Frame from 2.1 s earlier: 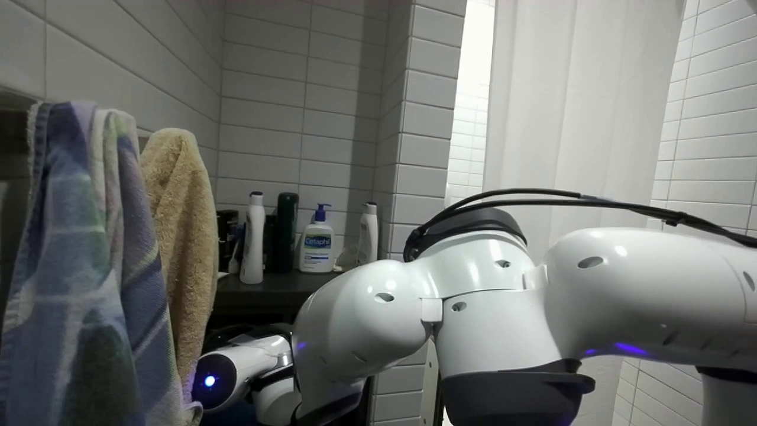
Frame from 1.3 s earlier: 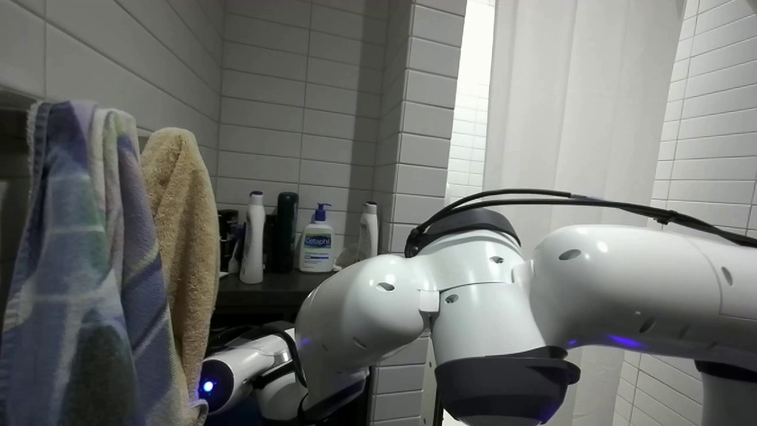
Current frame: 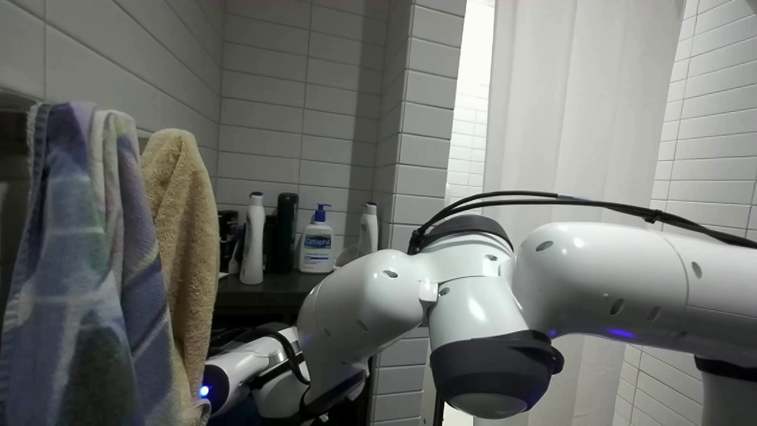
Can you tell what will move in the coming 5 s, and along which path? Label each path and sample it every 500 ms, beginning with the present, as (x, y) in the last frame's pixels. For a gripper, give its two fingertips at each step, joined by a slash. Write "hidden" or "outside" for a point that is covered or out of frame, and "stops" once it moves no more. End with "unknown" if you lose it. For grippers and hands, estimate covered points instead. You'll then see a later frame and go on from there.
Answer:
gripper: (271, 363)/(234, 368) (276, 361)/(240, 367) (274, 361)/(238, 368) (272, 361)/(235, 367) (273, 360)/(237, 366) (272, 359)/(237, 364) (270, 359)/(237, 365) (264, 354)/(253, 356) (259, 355)/(255, 356) (251, 359)/(247, 360) (242, 364)/(238, 364)

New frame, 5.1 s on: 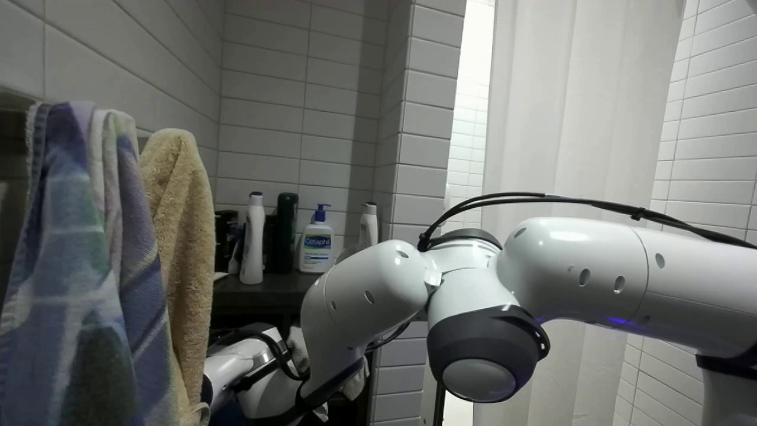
green and white tube: hidden hidden hidden hidden (259, 344) (282, 332) (302, 320) (318, 312) (328, 295) (332, 273) (332, 253)
gripper: (240, 365)/(235, 366) (229, 380)/(224, 381) (244, 383)/(239, 384) (255, 375)/(251, 377) (261, 353)/(256, 354) (286, 340)/(281, 341) (310, 325)/(305, 326) (328, 323)/(323, 324) (335, 302)/(331, 302) (342, 275)/(337, 275) (341, 255)/(336, 255)

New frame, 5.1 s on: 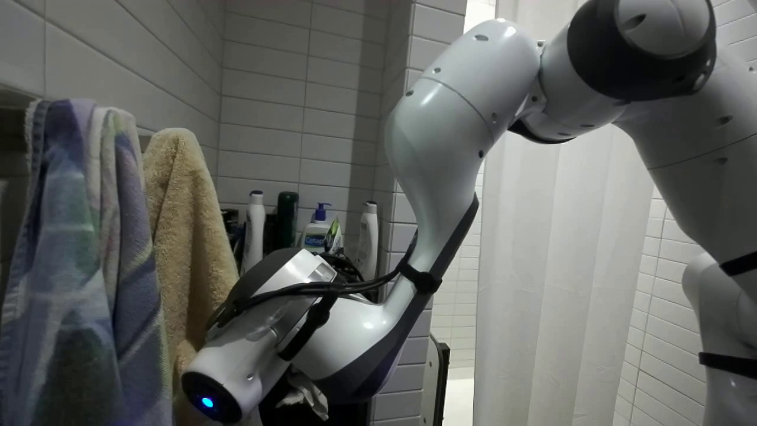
gripper: (340, 253)/(335, 253) (328, 242)/(324, 242) (320, 233)/(316, 233) (318, 233)/(314, 232) (313, 237)/(309, 236) (306, 240)/(301, 239) (299, 241)/(294, 241) (297, 238)/(292, 238) (298, 229)/(294, 229) (296, 223)/(292, 223) (298, 233)/(294, 233)

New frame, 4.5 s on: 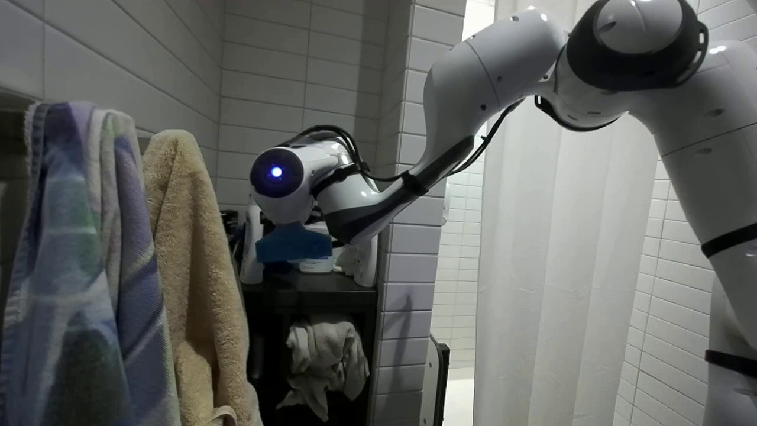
gripper: (296, 223)/(292, 223) (298, 232)/(294, 232) (299, 237)/(295, 237) (297, 243)/(293, 243) (298, 250)/(294, 250) (297, 250)/(293, 250) (297, 250)/(293, 250) (297, 250)/(292, 250) (305, 251)/(282, 250) (307, 249)/(271, 249) (306, 243)/(270, 244)

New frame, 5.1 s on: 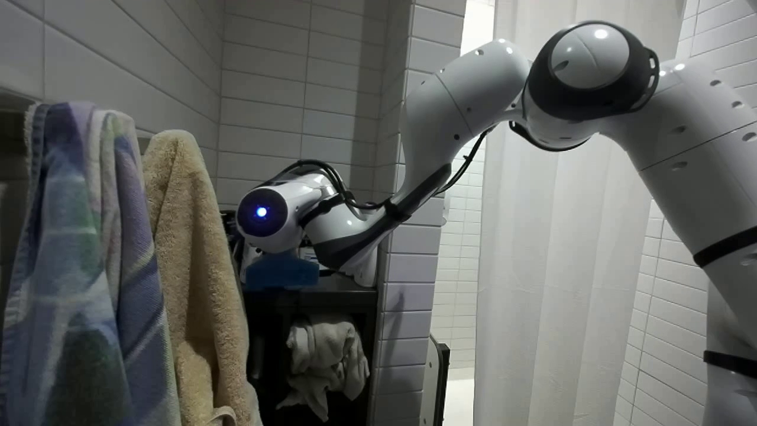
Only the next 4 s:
gripper: (308, 243)/(271, 243) (317, 236)/(281, 236) (316, 226)/(280, 223) (313, 233)/(276, 228) (317, 232)/(276, 227) (326, 247)/(281, 247) (317, 284)/(267, 291) (301, 324)/(248, 338) (334, 344)/(283, 359)

